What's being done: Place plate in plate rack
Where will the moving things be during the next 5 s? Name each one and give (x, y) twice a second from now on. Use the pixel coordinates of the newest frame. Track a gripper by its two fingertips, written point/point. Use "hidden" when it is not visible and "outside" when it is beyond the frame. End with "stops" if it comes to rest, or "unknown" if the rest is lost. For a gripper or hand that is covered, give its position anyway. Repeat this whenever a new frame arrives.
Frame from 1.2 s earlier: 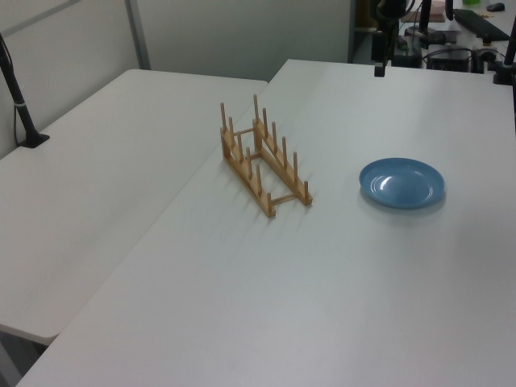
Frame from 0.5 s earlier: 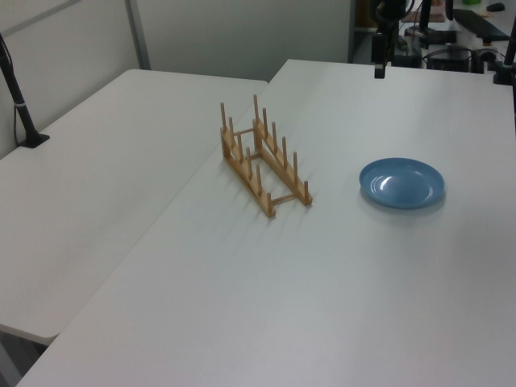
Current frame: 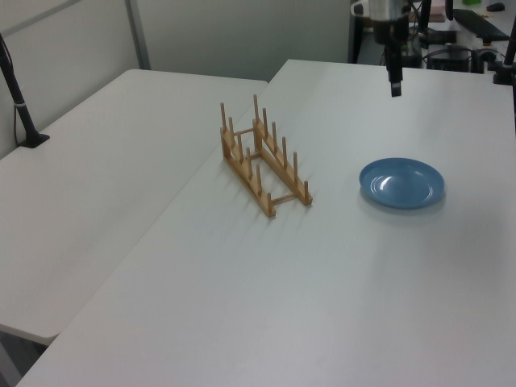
blue plate: (401, 183) (401, 183) (401, 183) (396, 179) (369, 142) (319, 89) (278, 69) (262, 79) (257, 98) (259, 120) (262, 131)
gripper: (393, 82)/(396, 96) (392, 127)/(398, 141) (391, 153)/(394, 161) (389, 157)/(389, 158) (369, 117)/(369, 118) (334, 56)/(334, 57) (296, 40)/(295, 41) (284, 48)/(283, 49) (283, 68)/(282, 69) (282, 80)/(279, 85) (289, 58)/(272, 82)

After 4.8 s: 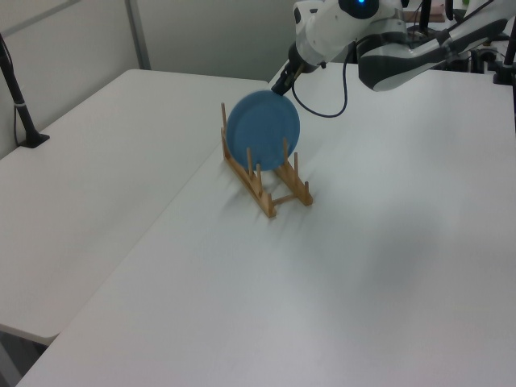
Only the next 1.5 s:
gripper: (287, 70)/(275, 89) (299, 52)/(278, 73) (340, 60)/(322, 75) (393, 45)/(381, 56)

